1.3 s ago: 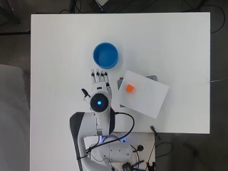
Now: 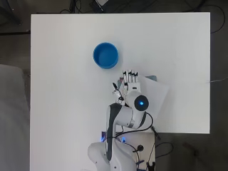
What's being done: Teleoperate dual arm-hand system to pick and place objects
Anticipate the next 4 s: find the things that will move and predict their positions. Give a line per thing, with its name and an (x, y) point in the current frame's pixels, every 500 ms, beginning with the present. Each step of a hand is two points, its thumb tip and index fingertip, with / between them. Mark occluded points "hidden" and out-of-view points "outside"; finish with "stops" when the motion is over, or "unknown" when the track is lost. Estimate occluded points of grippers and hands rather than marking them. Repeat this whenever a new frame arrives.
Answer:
orange cube: hidden (130, 88) (131, 90) (126, 81) (117, 64) (110, 54) (107, 55) (104, 56) (103, 56)
five-fingered robot hand: (113, 83)/(124, 71) (118, 83)/(129, 71) (123, 87)/(131, 79) (121, 80)/(126, 74) (112, 64)/(117, 58) (105, 56)/(111, 48) (100, 61)/(108, 48) (95, 66)/(106, 48) (92, 69)/(104, 48)

